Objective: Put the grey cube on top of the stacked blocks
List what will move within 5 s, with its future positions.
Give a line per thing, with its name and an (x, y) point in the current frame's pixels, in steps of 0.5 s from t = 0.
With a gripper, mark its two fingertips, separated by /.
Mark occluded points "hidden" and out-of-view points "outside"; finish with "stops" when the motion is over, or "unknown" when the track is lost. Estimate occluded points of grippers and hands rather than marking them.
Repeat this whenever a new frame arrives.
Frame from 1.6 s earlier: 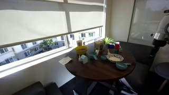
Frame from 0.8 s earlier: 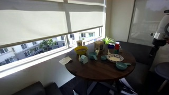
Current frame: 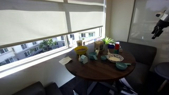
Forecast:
gripper: (153, 34)/(153, 39) (139, 36)/(140, 40) (138, 37)/(139, 41) (128, 39)/(132, 43) (122, 43)/(125, 47) (121, 44)/(124, 48) (122, 45)/(124, 49) (123, 48)/(125, 51) (122, 49)/(123, 50) (121, 48)/(122, 50) (120, 49)/(120, 50)

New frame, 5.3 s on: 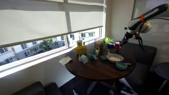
grey cube: (120, 46) (122, 39) (121, 40) (119, 41) (122, 42) (124, 42) (122, 42) (120, 42) (119, 42) stops
gripper: (121, 45)/(121, 46) (122, 38)/(123, 39) (121, 39)/(123, 40) (119, 40)/(122, 41) (120, 42)/(123, 43) (124, 41)/(127, 42) (122, 42)/(125, 43) (120, 41)/(123, 41) (119, 41)/(122, 42) stops

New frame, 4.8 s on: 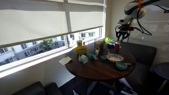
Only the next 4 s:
gripper: (118, 42)/(121, 42) (118, 42)/(121, 42) (118, 42)/(121, 43) (117, 42)/(120, 43) (117, 42)/(120, 43) (117, 42)/(120, 43) (117, 42)/(119, 43) (116, 42)/(121, 43) (116, 38)/(124, 40)

